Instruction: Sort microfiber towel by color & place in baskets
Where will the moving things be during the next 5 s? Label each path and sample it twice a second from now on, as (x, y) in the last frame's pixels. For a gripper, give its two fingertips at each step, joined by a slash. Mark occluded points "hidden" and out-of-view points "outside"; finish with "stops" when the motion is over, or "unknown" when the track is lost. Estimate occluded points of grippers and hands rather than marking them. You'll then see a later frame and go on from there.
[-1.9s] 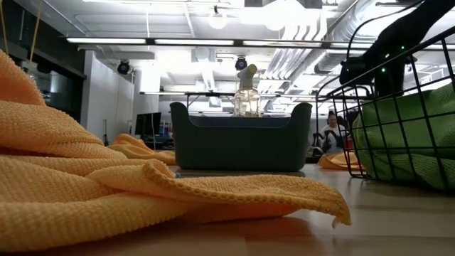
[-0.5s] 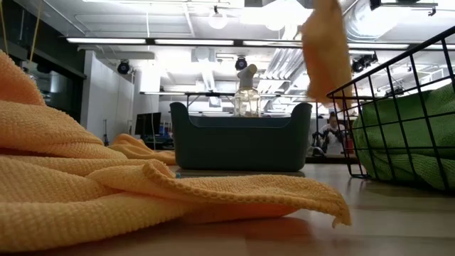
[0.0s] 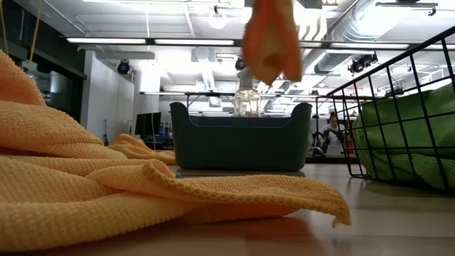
orange microfiber towel: (272, 32) (233, 68) (240, 97) (246, 126) (250, 144) stops
orange microfiber towel: (139, 151) (139, 151) (139, 151) (139, 151) (139, 151) (139, 151) (139, 151) (147, 100) (154, 49) (184, 19) (225, 38)
robot's left gripper: outside outside outside outside outside (123, 85)/(133, 84) (126, 123)/(137, 123) (121, 141)/(130, 143) (141, 77)/(141, 77) outside outside
robot's right gripper: outside (239, 1)/(239, 1) (251, 27)/(251, 27) (237, 57)/(241, 62) (241, 63)/(253, 82) (254, 6)/(259, 32) outside/(271, 19) outside/(272, 23) outside/(272, 23) outside/(268, 17) outside/(275, 5)

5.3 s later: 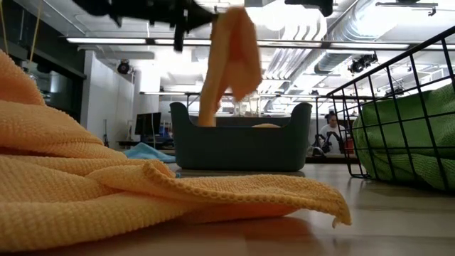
orange microfiber towel: (231, 63) (226, 90) (219, 95) (226, 105) (233, 115) (237, 125) (240, 134) stops
robot's left gripper: (220, 14)/(220, 14) (209, 65)/(209, 63) (213, 47)/(216, 31) (218, 91)/(223, 84) (218, 58)/(222, 49) (240, 85)/(240, 85) (238, 119)/(238, 119) (213, 55)/(213, 54) (154, 7)/outside outside (33, 70)/outside
robot's right gripper: outside/(286, 2) outside/(289, 10) outside/(287, 12) (274, 1)/(282, 21) (277, 3)/(285, 23) (277, 2)/(285, 22) (277, 2)/(284, 22) outside/(277, 12) outside/(259, 1) outside outside

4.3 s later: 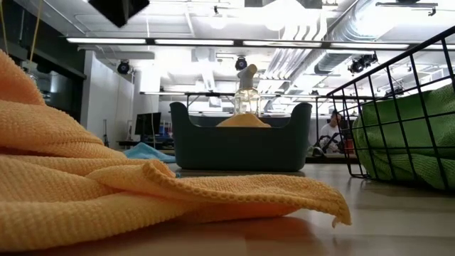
orange microfiber towel: (107, 176) (107, 178) (108, 180) (149, 64) (237, 64) (238, 78) (235, 98) (231, 119) stops
robot's left gripper: (112, 20)/outside outside (5, 111)/outside outside outside (257, 5)/(257, 5) outside (223, 88)/(223, 88) (222, 118)/(223, 117) (217, 94)/(226, 89) (161, 70)/(172, 69)

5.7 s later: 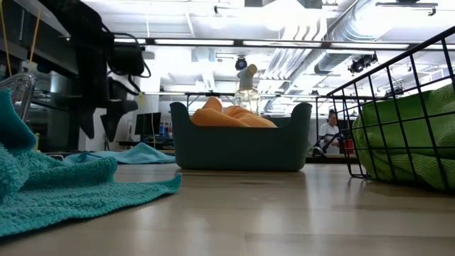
teal microfiber towel: (128, 155) (127, 155) (114, 150) (137, 48) (134, 6) (57, 6) hidden hidden hidden hidden hidden
robot's left gripper: (96, 137)/(114, 139) (97, 160)/(114, 164) (117, 145)/(117, 145) outside outside outside outside outside outside outside outside

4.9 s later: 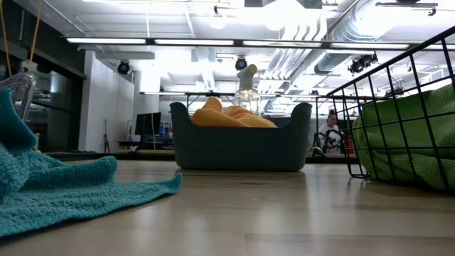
teal microfiber towel: (57, 183) (57, 183) (57, 183) (57, 184) (57, 185) (57, 153) (57, 71) (57, 21) hidden hidden hidden
robot's left gripper: outside outside outside (99, 44)/outside (69, 155)/outside (50, 211)/outside (163, 10)/(163, 10) outside outside outside outside

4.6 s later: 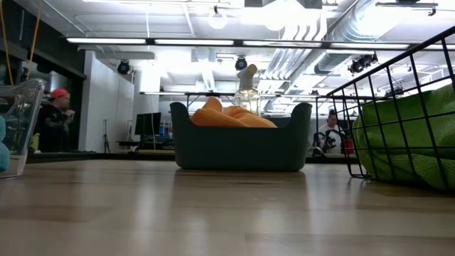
robot's left gripper: outside outside outside outside outside outside (128, 49)/(128, 48) (118, 60)/(118, 60) stops
robot's right gripper: outside outside outside outside outside outside outside outside (364, 0)/(364, 0) (380, 12)/(380, 12) (370, 23)/(370, 23)

